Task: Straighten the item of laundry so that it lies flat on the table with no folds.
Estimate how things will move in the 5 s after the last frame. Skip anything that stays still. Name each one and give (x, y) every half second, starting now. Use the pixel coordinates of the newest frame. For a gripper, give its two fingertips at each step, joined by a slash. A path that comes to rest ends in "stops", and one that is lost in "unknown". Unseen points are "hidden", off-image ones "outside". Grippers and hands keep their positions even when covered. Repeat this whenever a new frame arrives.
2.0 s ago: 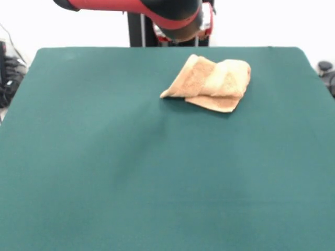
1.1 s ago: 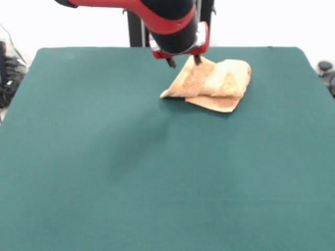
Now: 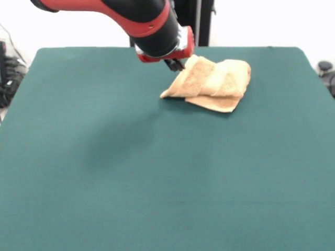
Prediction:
gripper: (181, 68)/(181, 68) (199, 68)/(181, 70) (205, 68)/(186, 71) (205, 73)/(187, 76) (203, 75)/(186, 78) (198, 80)/(180, 83) (196, 88)/(178, 91) (191, 100)/(173, 103) (182, 100)/(164, 102) (179, 99)/(161, 102) (174, 97)/(156, 99)

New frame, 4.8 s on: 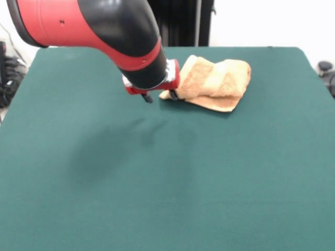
gripper: (175, 98)/(157, 100) (170, 95)/(151, 97) (169, 85)/(150, 87) (175, 60)/(157, 63) (178, 54)/(160, 57) (186, 46)/(168, 50) (187, 43)/(169, 46) (183, 64)/(166, 67) (183, 76)/(166, 78) (185, 71)/(168, 73) (186, 69)/(169, 72)

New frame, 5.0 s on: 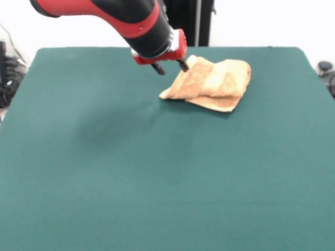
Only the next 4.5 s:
gripper: (185, 71)/(168, 74) (186, 70)/(169, 72) (186, 69)/(169, 72) (188, 64)/(171, 67) (188, 65)/(171, 68) (189, 67)/(172, 70) (188, 67)/(172, 70) (189, 66)/(173, 69) (203, 64)/(186, 67) (219, 67)/(203, 70)

